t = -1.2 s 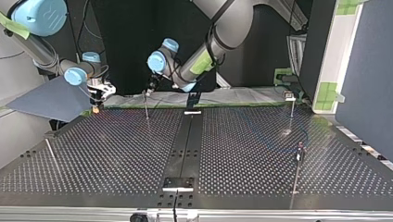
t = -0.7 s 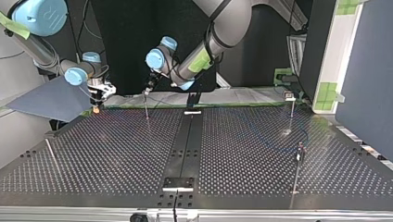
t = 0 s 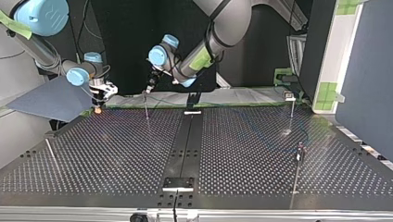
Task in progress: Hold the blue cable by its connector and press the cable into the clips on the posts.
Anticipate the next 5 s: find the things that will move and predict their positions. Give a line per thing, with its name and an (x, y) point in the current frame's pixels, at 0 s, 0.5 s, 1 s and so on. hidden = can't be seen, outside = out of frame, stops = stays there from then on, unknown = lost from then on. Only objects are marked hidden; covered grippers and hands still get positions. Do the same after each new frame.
robot's left gripper: (149, 89) (149, 89) (149, 89) (150, 90) (151, 94) (157, 92) (162, 86) (167, 80) (174, 71) (183, 59) (193, 48)
robot's right gripper: (102, 108) (102, 108) (102, 108) (102, 108) (103, 108) (105, 108) (106, 108) (106, 109) (108, 109) (108, 110) (114, 114)

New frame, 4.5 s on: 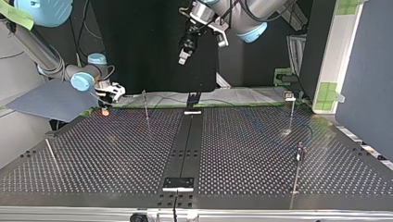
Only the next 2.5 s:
robot's left gripper: (183, 59) (193, 48) (199, 41) stops
robot's right gripper: (108, 110) (114, 114) (111, 119) stops

